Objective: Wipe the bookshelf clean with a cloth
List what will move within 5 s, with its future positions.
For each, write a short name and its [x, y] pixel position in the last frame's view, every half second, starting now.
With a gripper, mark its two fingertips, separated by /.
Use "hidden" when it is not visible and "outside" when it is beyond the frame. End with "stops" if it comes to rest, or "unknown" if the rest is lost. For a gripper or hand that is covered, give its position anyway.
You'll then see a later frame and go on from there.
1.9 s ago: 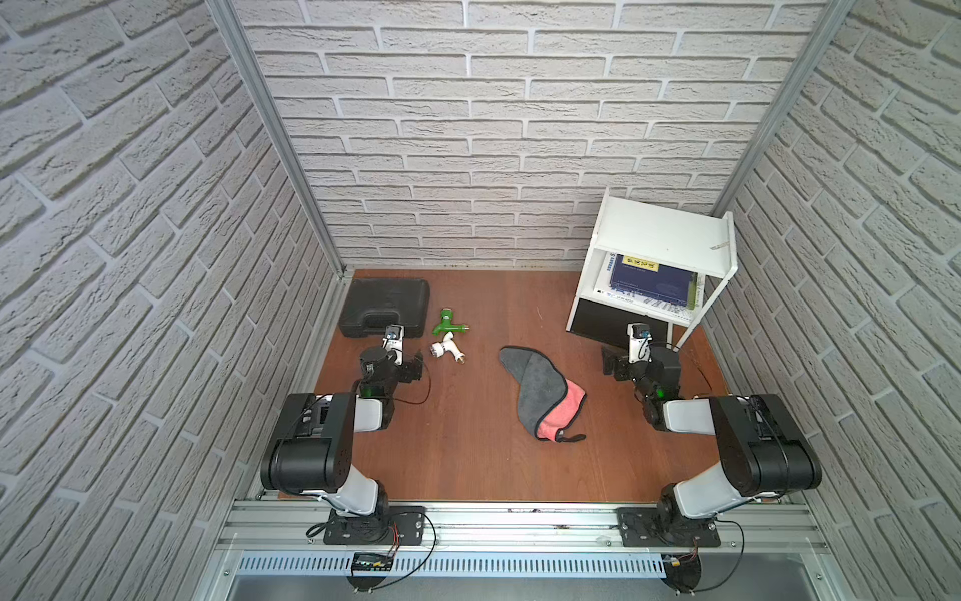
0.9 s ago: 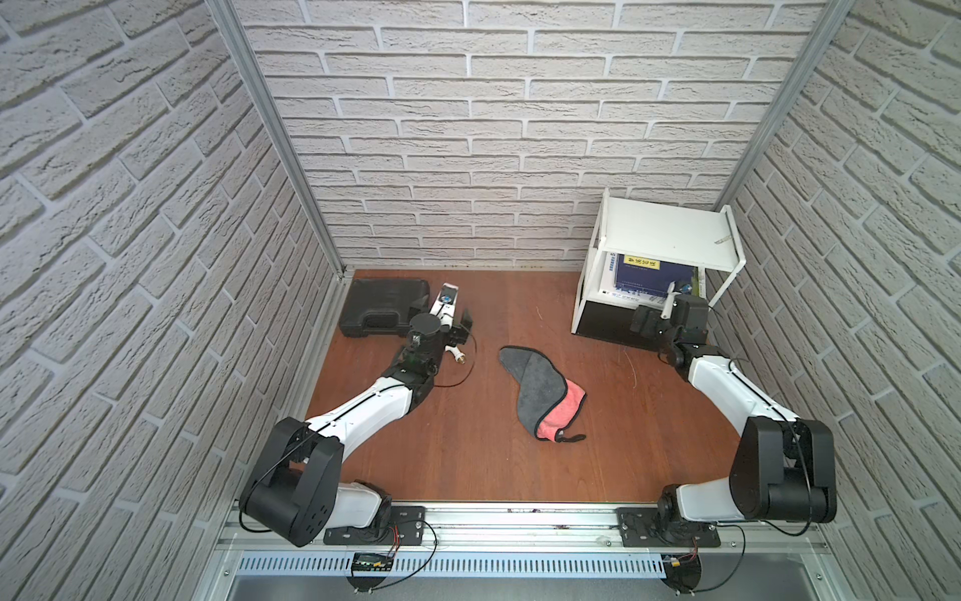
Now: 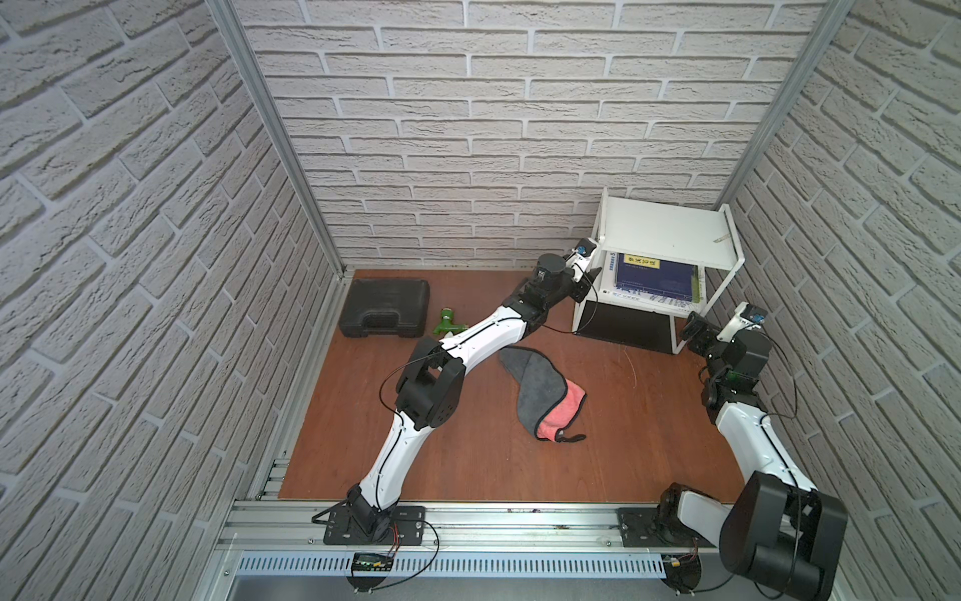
white bookshelf with books: [656, 273] [634, 273] [551, 275] [539, 276] [527, 278] [527, 278] [527, 278] [527, 278] [530, 278] stops
grey and pink cloth: [544, 394] [544, 394] [544, 394] [542, 394] [541, 394] [503, 374] [461, 337] [488, 343] [520, 340] [499, 337] [504, 344]
robot's left gripper: [587, 257]/[600, 268] [572, 275]/[575, 278] [487, 278]/[492, 280] [449, 294]/[471, 303] [415, 315]/[452, 321] [412, 312]/[447, 313] [403, 306]/[438, 302] [451, 290]/[478, 297] [467, 288]/[472, 289] stops
robot's right gripper: [693, 313]/[728, 331] [660, 293]/[683, 294] [595, 294]/[599, 292] [573, 316]/[600, 309] [531, 403]/[562, 391] [529, 398]/[531, 396] [455, 344]/[455, 341] [496, 337]/[497, 334] [526, 334]/[526, 331] [522, 334]/[522, 331] [504, 347]/[504, 344]

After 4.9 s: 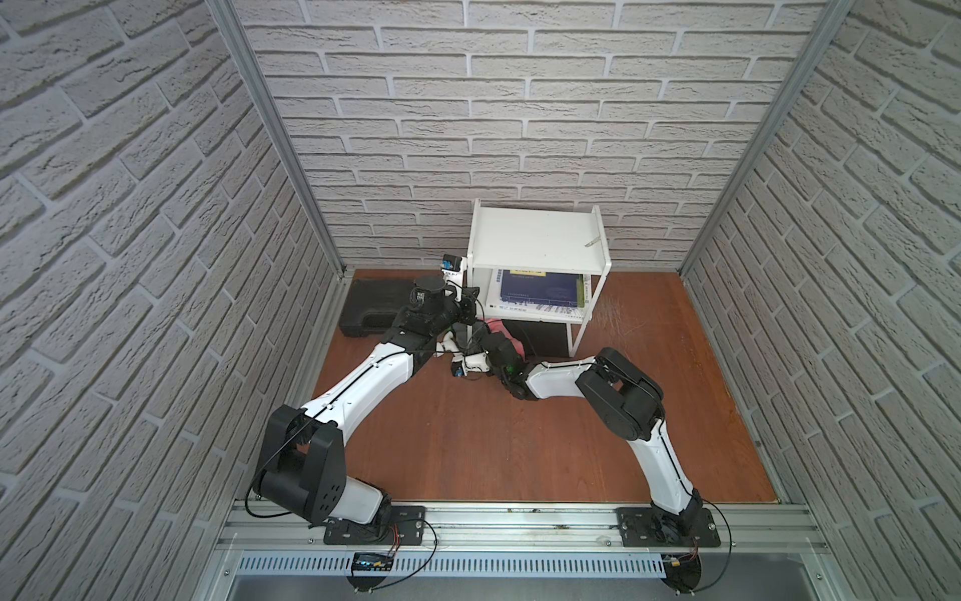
grey and pink cloth: [490, 340] [564, 359] [568, 348] [568, 334] [569, 328] [583, 316] [595, 327] [623, 353] [570, 351] [499, 340] [455, 316]
robot's left gripper: [472, 289]/[478, 290] [467, 290]/[473, 291] [466, 290]/[471, 291] [469, 290]/[475, 292] [469, 290]/[475, 292] [470, 290]/[476, 292] [475, 290]/[481, 292] [467, 304]/[480, 309] [533, 330]/[549, 352] [508, 330]/[510, 331] [449, 319]/[451, 319]
robot's right gripper: [485, 341]/[484, 338] [579, 336]/[582, 335] [596, 344]/[599, 346] [549, 321]/[551, 322] [551, 311]/[552, 313] [574, 280]/[574, 282] [570, 328]/[571, 330] [618, 337]/[621, 338] [538, 339]/[539, 338] [541, 330]/[554, 324] [569, 312]/[593, 307]

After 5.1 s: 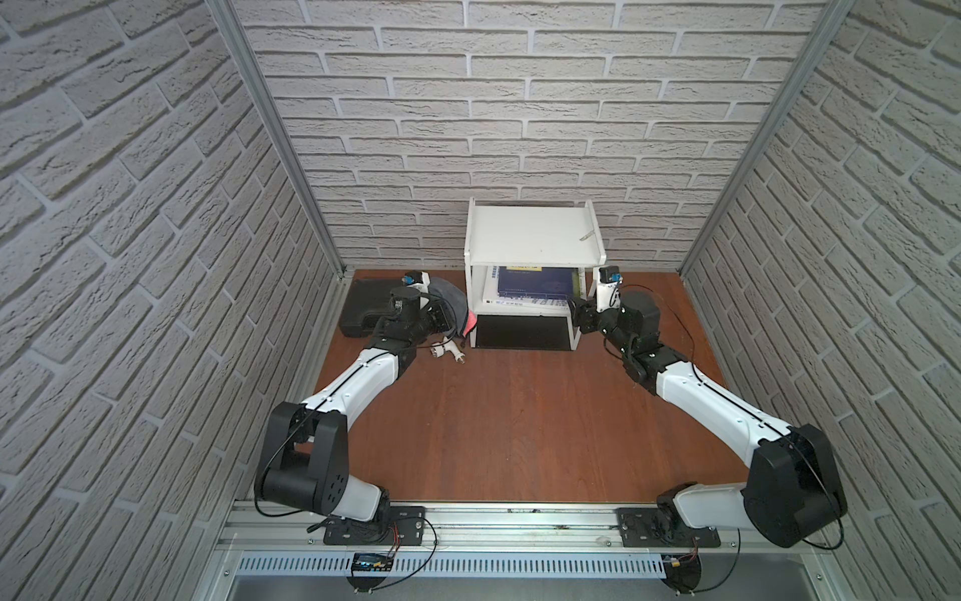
white bookshelf with books: [533, 275] [538, 276] [554, 285] stops
grey and pink cloth: [451, 310] [470, 328] [473, 313] [484, 318] [479, 318] [476, 298] [485, 281] [494, 311] [500, 320] [506, 335] [512, 329]
robot's left gripper: [449, 307]/[451, 307] [472, 324]/[474, 324] [486, 348]/[488, 347] [494, 315]/[496, 315] [498, 326]/[500, 326] [487, 266]/[489, 266] [494, 284]/[496, 284] [477, 339]/[480, 340] [504, 315]/[506, 316] [510, 334]/[513, 334] [549, 347]/[550, 349]
robot's right gripper: [568, 296]/[591, 291] [591, 280]/[596, 280] [616, 294]/[621, 293] [613, 294]/[617, 293] [612, 294]/[617, 293] [611, 292]/[615, 291] [610, 292]/[615, 291] [610, 292]/[615, 291] [606, 294]/[610, 292] [597, 333]/[630, 328] [532, 383]/[546, 342]

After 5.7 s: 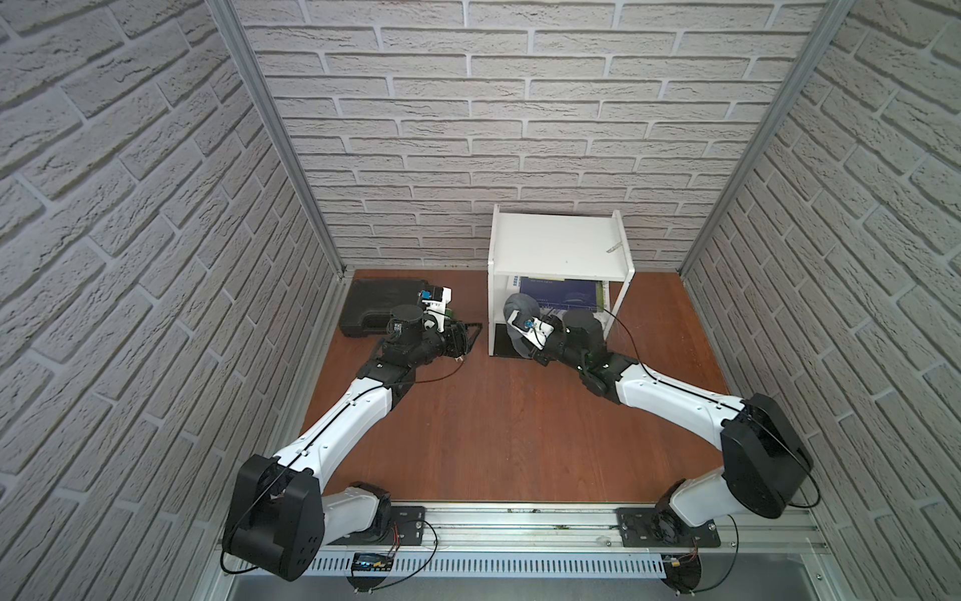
grey and pink cloth: [521, 320] [528, 320] [540, 319] [556, 315] [589, 332] [593, 319] [629, 284] [621, 272] [612, 285] stops
robot's left gripper: [463, 324]/[482, 326] [487, 279]/[499, 284] [503, 285]/[505, 287] [491, 285]/[493, 287] [486, 287]/[488, 289] stops
robot's right gripper: [516, 328]/[518, 325] [531, 332]/[533, 329] [563, 337]/[566, 334] [569, 334]/[572, 332] [594, 329]/[598, 327] [600, 318]/[603, 318] [637, 262]/[640, 262] [613, 275]/[615, 276] [596, 286]/[599, 286] stops

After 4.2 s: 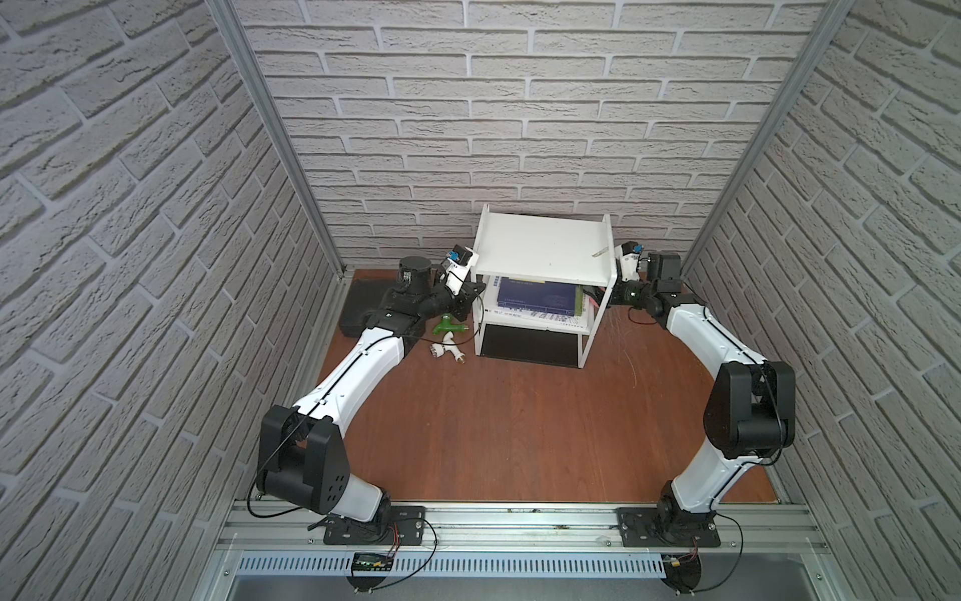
grey and pink cloth: [607, 285] [610, 277] [614, 310] [609, 319] [604, 329] [607, 313] [607, 252] [584, 210] [588, 228] [591, 243] [530, 246]
robot's right gripper: [593, 284]/[596, 284] [603, 252]/[605, 252] [607, 309]/[610, 309] [600, 302]/[602, 302] [615, 323]/[618, 322] [596, 344]/[599, 343] [599, 251]/[603, 250] [579, 212]/[583, 210] [559, 226]/[562, 223] [591, 250]/[593, 247] [522, 272]/[524, 268]

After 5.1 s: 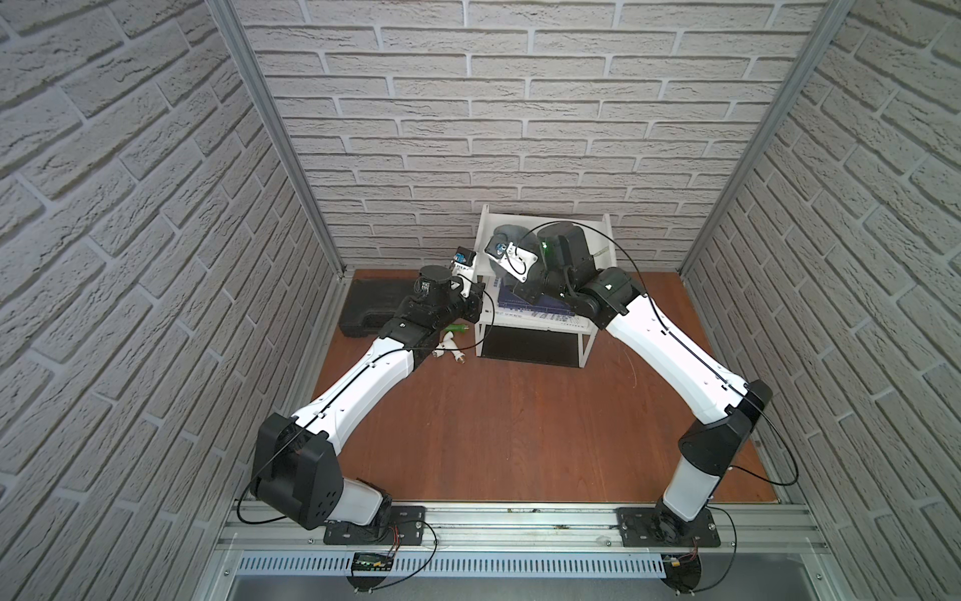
grey and pink cloth: [515, 246] [562, 246] [580, 249] [598, 238] [617, 226] [621, 240] [615, 272] [610, 304] [602, 312] [591, 319] [568, 321]
robot's left gripper: [481, 286]/[486, 288] [480, 286]/[484, 288] [480, 286]/[484, 287] [479, 287]/[483, 288] [480, 287]/[484, 288] [481, 287]/[485, 288] [485, 288]/[489, 290] [486, 288]/[490, 290] [486, 289]/[490, 290] [483, 292]/[489, 295] [437, 321]/[473, 334]
robot's right gripper: [511, 266]/[513, 262] [555, 269]/[558, 265] [570, 270]/[573, 267] [580, 279]/[583, 276] [620, 232]/[624, 232] [615, 238]/[618, 238] [610, 234]/[612, 234] [604, 298]/[606, 296] [590, 321]/[594, 320] [590, 330]/[593, 329] [558, 331]/[559, 328]

